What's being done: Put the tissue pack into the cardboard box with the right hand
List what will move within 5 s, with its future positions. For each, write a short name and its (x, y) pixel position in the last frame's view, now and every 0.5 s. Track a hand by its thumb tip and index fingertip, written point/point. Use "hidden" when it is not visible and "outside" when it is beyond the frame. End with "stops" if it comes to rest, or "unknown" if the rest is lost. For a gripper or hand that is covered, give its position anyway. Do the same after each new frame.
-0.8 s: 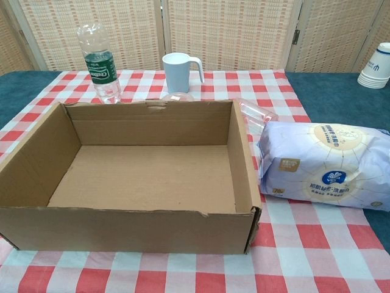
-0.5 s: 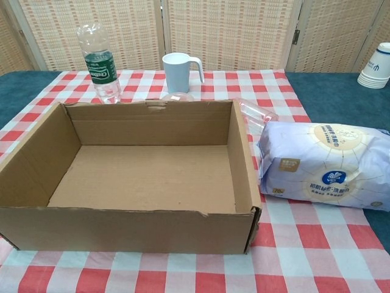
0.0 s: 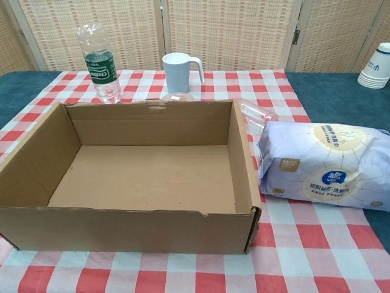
lavender tissue pack: (331, 165) (331, 165) (331, 165) (331, 165) (331, 166) (330, 166) (332, 166) (326, 102) (288, 57) (150, 94) (132, 134)
robot hand with orange fingertips: outside outside (384, 160)/(357, 82) (352, 171)/(323, 97) (336, 182)/(307, 115) (331, 189)/(302, 125) (332, 183)/(316, 127) (326, 125)/(307, 56) (291, 85)/(266, 6) (159, 119)/(126, 42) (133, 149)/(104, 82)

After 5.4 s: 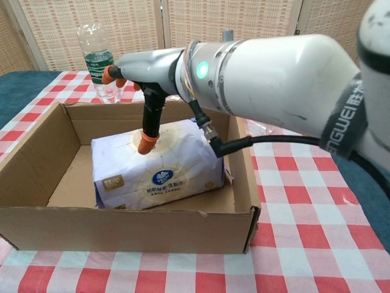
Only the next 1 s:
robot hand with orange fingertips: (140, 153)/(104, 82) (231, 93)/(196, 15) outside

